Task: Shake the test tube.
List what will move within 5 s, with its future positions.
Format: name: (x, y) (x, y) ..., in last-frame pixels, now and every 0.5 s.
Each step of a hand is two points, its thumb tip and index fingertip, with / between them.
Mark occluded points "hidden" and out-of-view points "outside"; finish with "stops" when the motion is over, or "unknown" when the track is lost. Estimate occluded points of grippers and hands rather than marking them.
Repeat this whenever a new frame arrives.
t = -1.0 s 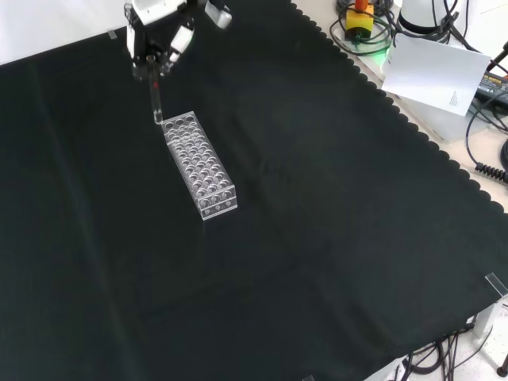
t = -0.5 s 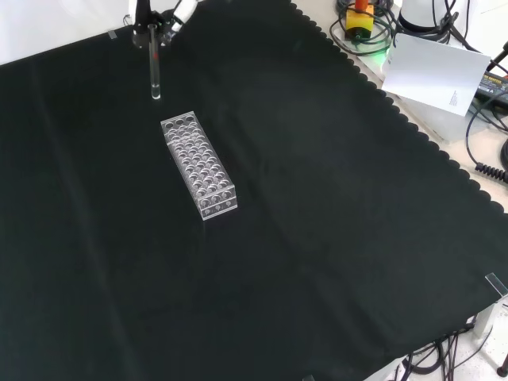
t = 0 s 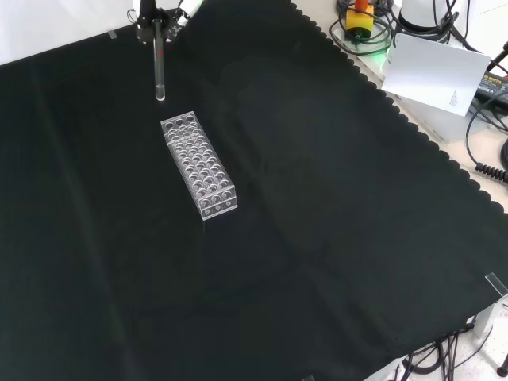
clear glass test tube: (159, 60) (156, 69) (151, 66) (151, 57) (143, 33) (140, 33) (146, 54) (149, 73) (147, 76) (147, 67) (146, 60)
five-fingered robot hand: (167, 33)/(152, 31) (161, 38)/(146, 36) (157, 35)/(141, 35) (158, 30)/(142, 30) (150, 12)/(135, 10) (148, 12)/(133, 10) (153, 31)/(138, 29) (153, 44)/(138, 43) (151, 45)/(135, 45) (151, 41)/(136, 41) (152, 38)/(136, 37)

